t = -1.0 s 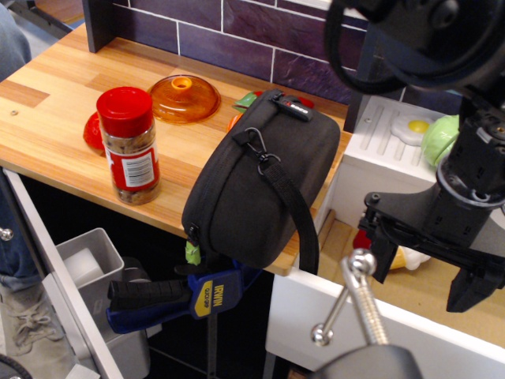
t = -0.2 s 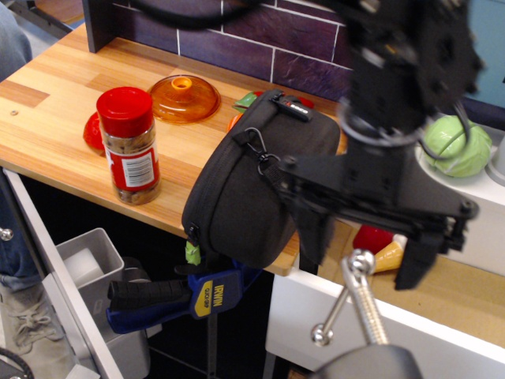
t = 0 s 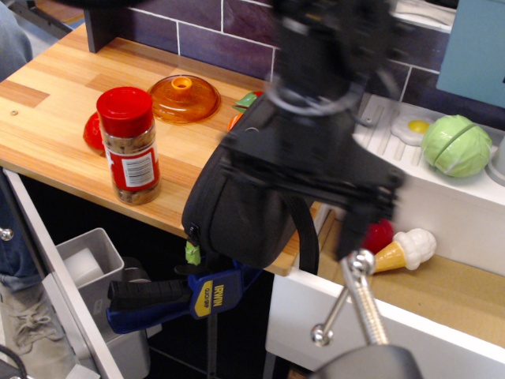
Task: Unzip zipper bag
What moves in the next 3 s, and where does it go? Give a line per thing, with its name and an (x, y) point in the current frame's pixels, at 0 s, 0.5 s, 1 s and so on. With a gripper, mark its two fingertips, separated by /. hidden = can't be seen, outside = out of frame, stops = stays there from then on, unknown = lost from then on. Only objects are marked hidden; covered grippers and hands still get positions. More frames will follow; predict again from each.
green zipper pull tab: (193, 252) (193, 252) (193, 252) (195, 253) (196, 255) (209, 232) (254, 167)
black robot gripper: (259, 237)/(342, 259) (171, 233)/(243, 262) (140, 243)/(200, 276) (158, 251)/(194, 272) (176, 260)/(188, 267) (197, 229)/(211, 233) (280, 144)/(297, 145)

